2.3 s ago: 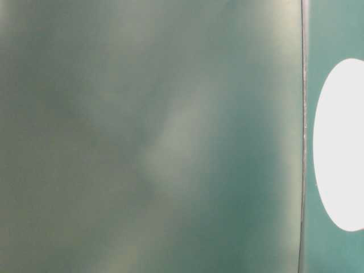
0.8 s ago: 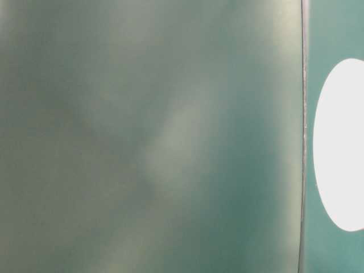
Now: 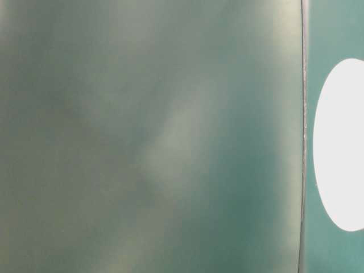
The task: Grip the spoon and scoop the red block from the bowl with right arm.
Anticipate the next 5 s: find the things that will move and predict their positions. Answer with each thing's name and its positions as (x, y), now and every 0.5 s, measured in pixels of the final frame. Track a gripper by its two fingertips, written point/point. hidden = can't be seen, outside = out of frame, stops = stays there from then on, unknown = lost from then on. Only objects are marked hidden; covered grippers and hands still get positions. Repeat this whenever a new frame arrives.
red plastic spoon: hidden hidden hidden (347, 19) (308, 15) (272, 32) (236, 48) (266, 66) (299, 84) (319, 92) (335, 91)
black robot gripper: outside outside outside outside outside outside outside (233, 13)/(229, 20) (259, 37)/(255, 45) (275, 51)/(272, 58) (286, 55)/(284, 62)

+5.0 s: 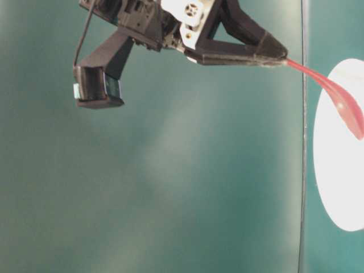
red plastic spoon: (335, 91) (349, 93) (354, 86) (353, 107) (353, 127) (351, 142) (347, 152) (337, 148) (328, 143) (312, 135) (294, 125)
small red-orange block: hidden hidden hidden hidden hidden hidden (361, 207) (349, 196) (337, 186) (319, 174) (295, 161)
black robot gripper: (286, 55)/(284, 62) (304, 61)/(302, 69) (315, 61)/(313, 69) (315, 83)/(313, 89) (313, 102)/(312, 107) (309, 111)/(308, 116) (305, 117)/(303, 123) (297, 110)/(294, 116) (288, 103)/(286, 109) (277, 91)/(273, 97) (264, 76)/(259, 82)

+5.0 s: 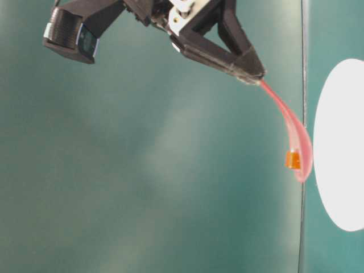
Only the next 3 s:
red plastic spoon: (293, 125) (261, 123) (232, 129) (228, 129) stops
small red-orange block: (295, 160) (260, 160) (229, 164) (226, 164) stops
black robot gripper: (263, 76)/(259, 82) (232, 73)/(227, 79) (203, 78)/(197, 82) (199, 77)/(194, 82) stops

